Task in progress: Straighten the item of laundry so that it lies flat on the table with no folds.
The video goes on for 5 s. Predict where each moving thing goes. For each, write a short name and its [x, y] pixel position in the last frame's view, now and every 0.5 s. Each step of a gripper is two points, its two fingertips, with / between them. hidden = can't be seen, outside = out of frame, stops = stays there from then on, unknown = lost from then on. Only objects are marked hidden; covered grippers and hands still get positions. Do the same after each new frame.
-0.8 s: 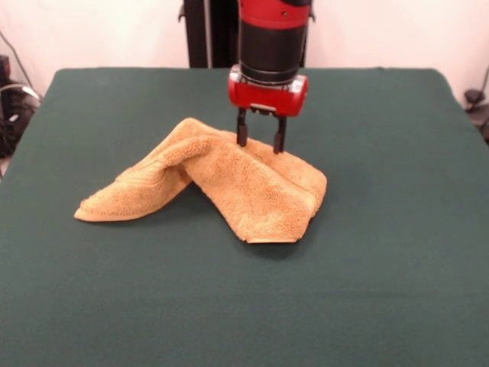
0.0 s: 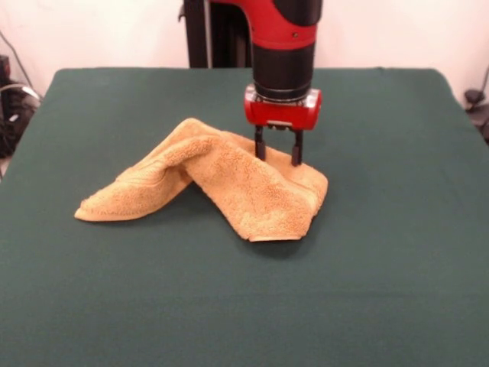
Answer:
orange towel: [217, 180] [217, 181] [217, 181] [219, 183] [219, 183] [219, 183] [219, 183] [220, 183] [234, 182] [267, 178] [270, 177]
gripper: [293, 164]/[266, 160] [291, 174]/[265, 171] [288, 173]/[265, 172] [276, 174]/[276, 174] [276, 175]/[276, 175] [277, 175]/[277, 175] [277, 175]/[277, 175] [278, 175]/[278, 175] [293, 173]/[293, 173] [340, 169]/[339, 169] [335, 168]/[335, 168]

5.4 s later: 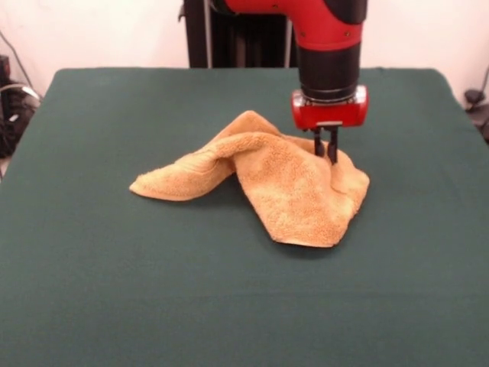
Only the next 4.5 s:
orange towel: [264, 177] [280, 174] [283, 174] [287, 174] [298, 175] [308, 176] [313, 177] [317, 177] [318, 178] [318, 180]
gripper: [328, 163]/[328, 163] [350, 151]/[350, 151] [358, 145]/[358, 145] [359, 143]/[359, 143] [375, 146]/[375, 146] [384, 149]/[384, 149] [392, 150]/[392, 150] [395, 149]/[395, 149] [396, 150]/[396, 150] [415, 149]/[383, 151]

